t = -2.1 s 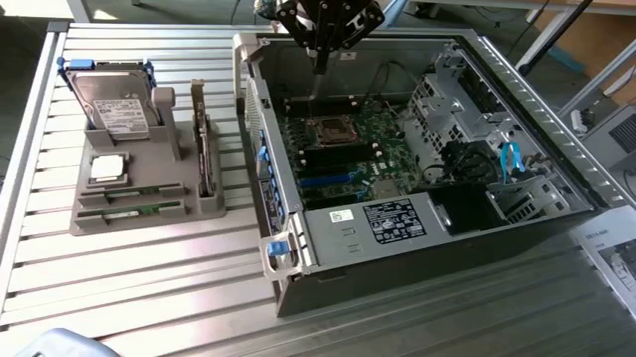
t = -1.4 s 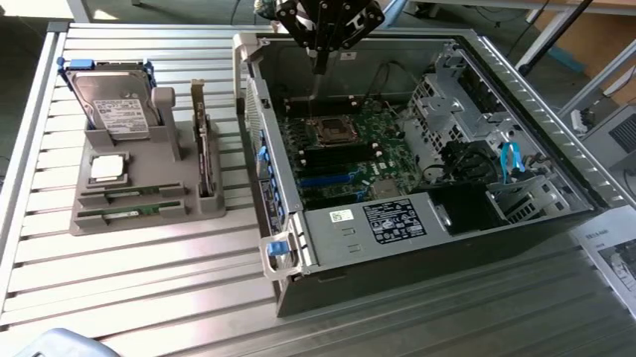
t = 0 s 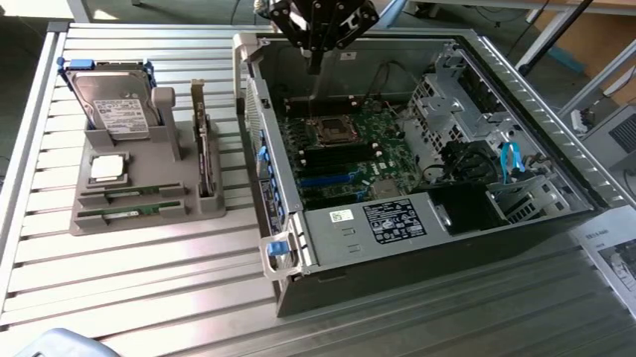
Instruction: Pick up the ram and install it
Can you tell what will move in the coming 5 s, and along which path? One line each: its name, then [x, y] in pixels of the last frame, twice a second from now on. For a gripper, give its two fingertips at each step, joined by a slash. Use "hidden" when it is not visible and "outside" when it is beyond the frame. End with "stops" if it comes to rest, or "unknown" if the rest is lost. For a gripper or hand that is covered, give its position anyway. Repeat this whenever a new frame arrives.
black robot gripper: [311, 73]/[316, 73] [307, 73]/[312, 73] [303, 74]/[308, 74] [300, 74]/[305, 74] [296, 74]/[301, 74] [290, 74]/[295, 74] [285, 74]/[290, 74] [280, 74]/[285, 74] [274, 75]/[279, 75] [267, 75]/[272, 75] [260, 75]/[265, 75]

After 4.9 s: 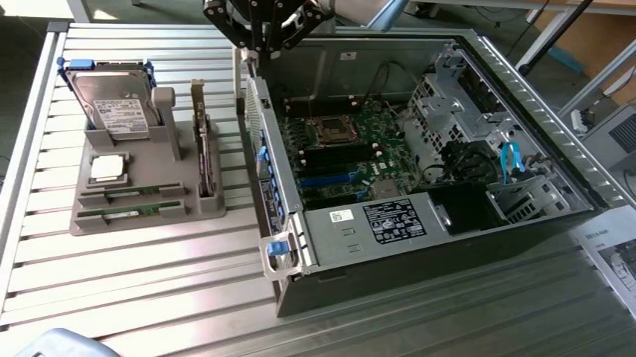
black robot gripper: [262, 75]/[267, 75] [252, 76]/[257, 76] [242, 76]/[247, 76] [234, 76]/[239, 76] [226, 77]/[231, 77] [218, 77]/[223, 77] [209, 78]/[214, 78] [199, 78]/[205, 78] [190, 78]/[196, 78] [181, 78]/[187, 78] [171, 79]/[177, 79]

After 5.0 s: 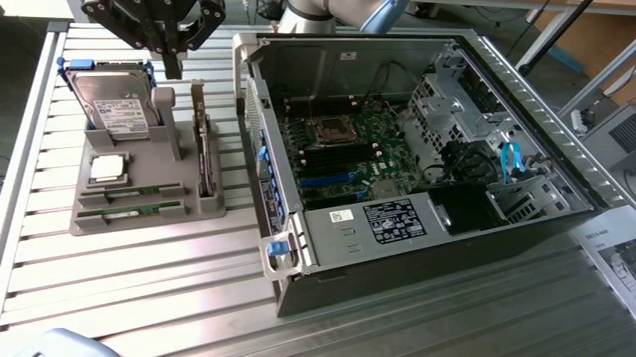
black robot gripper: [171, 79]/[177, 79] [163, 79]/[169, 79] [154, 79]/[160, 79] [144, 79]/[150, 79] [136, 80]/[142, 80] [129, 80]/[135, 80] [122, 80]/[128, 80] [117, 81]/[123, 81] stops

